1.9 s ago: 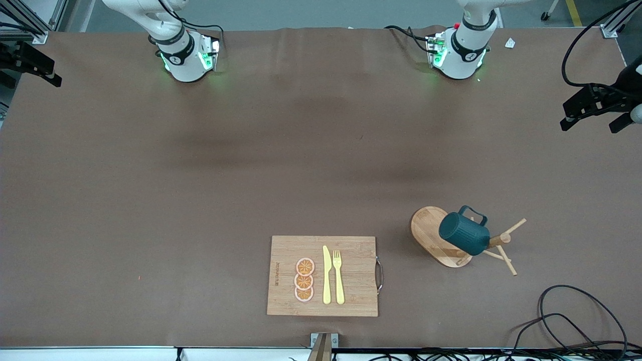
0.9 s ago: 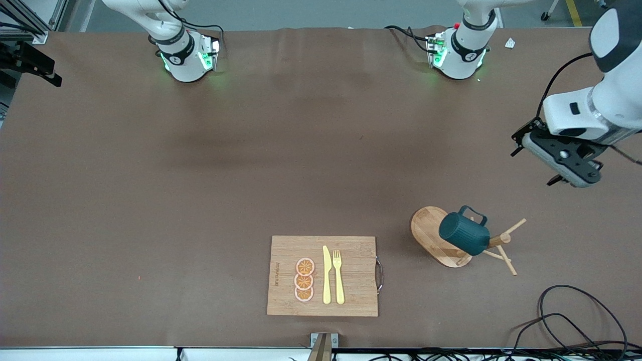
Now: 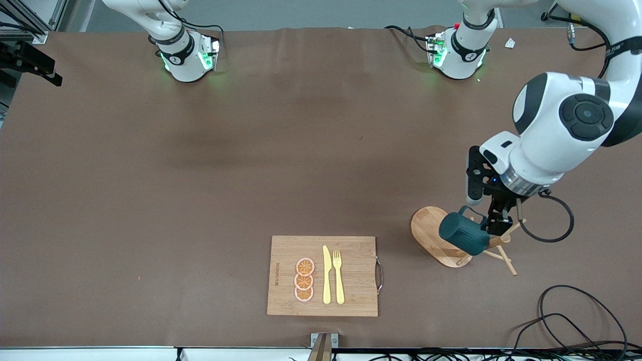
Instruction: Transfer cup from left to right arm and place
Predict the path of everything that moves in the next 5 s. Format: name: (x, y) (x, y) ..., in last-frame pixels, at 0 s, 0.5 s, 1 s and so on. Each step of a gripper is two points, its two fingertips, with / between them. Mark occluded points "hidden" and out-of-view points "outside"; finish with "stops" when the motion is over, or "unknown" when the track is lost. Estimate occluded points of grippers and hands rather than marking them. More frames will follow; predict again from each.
robot's left gripper: (484, 196)/(485, 229) (479, 212)/(472, 243) (482, 216)/(475, 246) (482, 221)/(476, 251) (479, 224)/(474, 254) (484, 225)/(480, 256) (485, 223)/(481, 254) (482, 222)/(478, 253) (476, 222)/(472, 252) (471, 224)/(468, 254) (469, 226)/(466, 253)

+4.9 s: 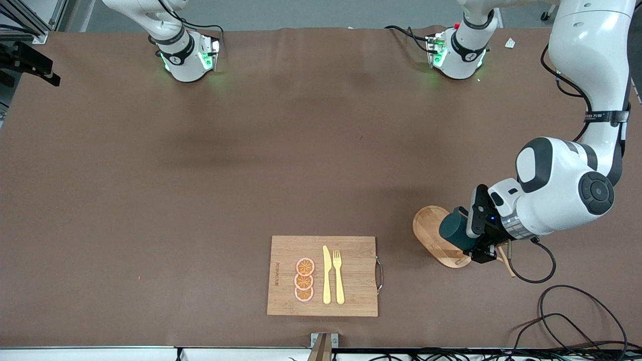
dark teal mug: (462, 232) (451, 228) (432, 215) (395, 193) (358, 172) (327, 154) (323, 157) (318, 154) (315, 153) (309, 151) (303, 149)
robot's left gripper: (469, 226)/(466, 253) (459, 224)/(456, 252) (440, 210)/(438, 239) (408, 192)/(401, 220) (361, 163)/(349, 186) (332, 147)/(317, 162) (332, 155)/(315, 166) (328, 150)/(310, 160) (325, 150)/(306, 159) (323, 147)/(302, 157) (314, 148)/(293, 157)
robot's right gripper: (15, 83)/(58, 82) (14, 83)/(56, 82) (13, 83)/(56, 82) (13, 83)/(56, 82) (13, 83)/(56, 82) (13, 83)/(56, 82) (10, 83)/(53, 82) (12, 85)/(54, 85) (7, 95)/(49, 95) (10, 108)/(50, 110) (31, 132)/(68, 133)

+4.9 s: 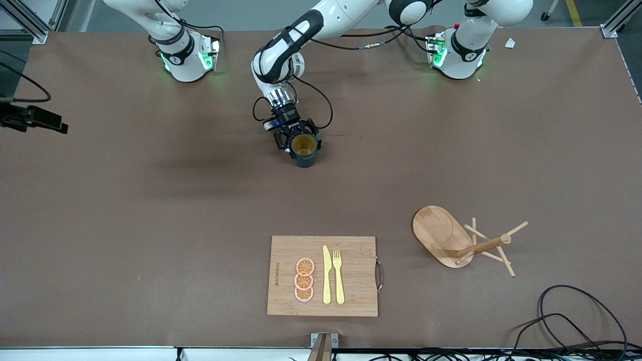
dark teal mug: (304, 149) (298, 146) (293, 152) (294, 152) (295, 152) (295, 152) (295, 152) (295, 152) (295, 152) (293, 153) (280, 159)
robot's left gripper: (316, 148)/(295, 157) (304, 146)/(285, 156) (296, 146)/(278, 156) (289, 140)/(276, 153) (286, 137)/(284, 156) (319, 168)/(330, 193) (392, 205)/(417, 231) (479, 201)/(519, 222) (526, 171)/(568, 182) (568, 133)/(615, 141) (558, 126)/(607, 133)
robot's right gripper: (27, 127)/(65, 129) (47, 138)/(83, 144) (86, 156)/(117, 164) (127, 165)/(156, 176) (172, 172)/(197, 184) (205, 171)/(229, 181) (244, 159)/(269, 164) (261, 145)/(286, 149) (272, 145)/(293, 147) (282, 149)/(287, 150) (269, 160)/(270, 160)

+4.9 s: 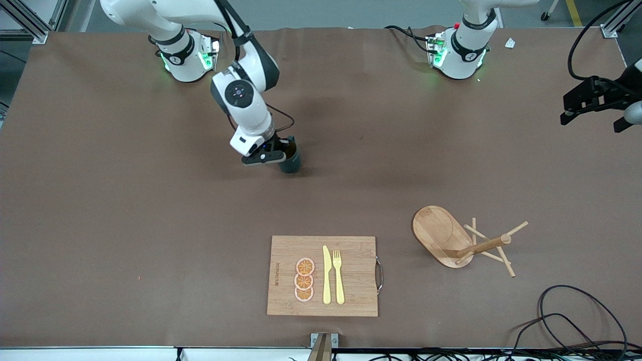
dark teal mug: (288, 156) (245, 172) (183, 181) (155, 186) (150, 187) (153, 189) (154, 191) (153, 191) stops
robot's left gripper: (562, 122)/(611, 129) (551, 125)/(597, 127) (550, 123)/(596, 125) (552, 126)/(598, 127) (563, 128)/(609, 128) (561, 127)/(606, 128) (558, 127)/(603, 127) (554, 126)/(599, 127) stops
robot's right gripper: (275, 157)/(276, 156) (233, 177)/(234, 176) (167, 190)/(168, 189) (149, 195)/(149, 194) (144, 196)/(144, 195) (156, 197)/(155, 196) (150, 200)/(149, 198) (149, 200)/(148, 196) (147, 203)/(146, 181) (138, 199)/(145, 172) (132, 188)/(152, 164)

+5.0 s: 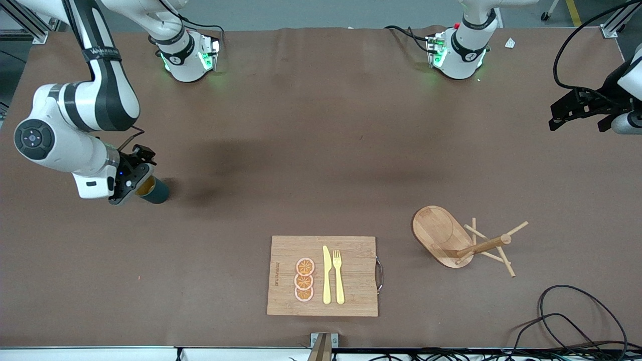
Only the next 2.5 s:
robot's right gripper: (132, 187)/(152, 164) (101, 175)/(132, 162) (79, 168)/(113, 169) (46, 155)/(84, 158) (36, 131)/(75, 134) (31, 121)/(71, 123)

